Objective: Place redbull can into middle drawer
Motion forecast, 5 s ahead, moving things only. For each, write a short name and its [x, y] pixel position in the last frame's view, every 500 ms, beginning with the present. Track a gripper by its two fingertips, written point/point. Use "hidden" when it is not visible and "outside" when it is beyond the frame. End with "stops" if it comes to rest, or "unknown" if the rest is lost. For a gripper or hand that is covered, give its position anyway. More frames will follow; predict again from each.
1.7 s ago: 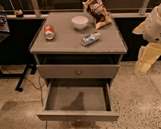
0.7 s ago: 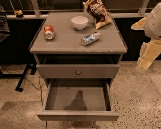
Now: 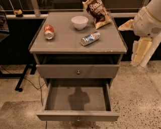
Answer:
robot gripper: [118, 29]/[134, 65] [111, 30]/[127, 62] [106, 30]/[123, 60] [102, 27]/[120, 56] [96, 24]/[115, 49] [90, 21]/[109, 43] [86, 20]/[103, 43] [81, 20]/[99, 42] [77, 22]/[95, 43] [75, 24]/[93, 44] [76, 26]/[93, 46]

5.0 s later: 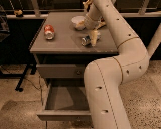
blue and silver Red Bull can: [91, 39] [91, 39] [91, 39] [91, 39] [91, 39] [91, 39] [90, 38] [88, 36] [89, 33] [90, 32] [91, 31]
robot gripper: [76, 26]/[93, 46] [77, 27]/[94, 47] [79, 31]/[95, 47] [82, 36]/[94, 46] [85, 38]/[94, 46] [85, 38]/[94, 46] [83, 37]/[91, 44] [82, 34]/[89, 41] [82, 30]/[90, 38] [83, 29]/[91, 38] [85, 27]/[93, 38]

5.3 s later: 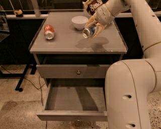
blue and silver Red Bull can: [91, 31] [89, 33] [90, 34] [91, 38] [90, 45] [90, 53] [93, 62] [94, 69] [93, 73] [93, 76] [93, 82]
robot gripper: [85, 27]/[93, 38] [83, 29]/[90, 39] [83, 29]/[90, 41] [85, 32]/[91, 46] [84, 39]/[90, 53] [84, 46]/[88, 60] [87, 56]/[90, 70] [89, 63]/[91, 77] [89, 67]/[91, 80] [89, 70]/[91, 83] [90, 76]/[91, 88]

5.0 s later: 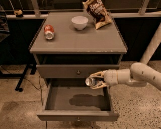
blue and silver Red Bull can: [93, 82] [93, 86] [92, 88] [93, 91] [94, 94] [92, 95] [90, 95] [89, 96] [89, 96] [90, 95] [92, 95]
robot gripper: [90, 76]/[91, 88] [90, 80]/[91, 91] [90, 83]/[91, 94] [91, 85]/[91, 96] [93, 89]/[92, 99] [91, 89]/[91, 99] [89, 90]/[89, 100] [89, 91]/[88, 100] [88, 91]/[88, 101] [89, 88]/[88, 101] [91, 83]/[91, 107]

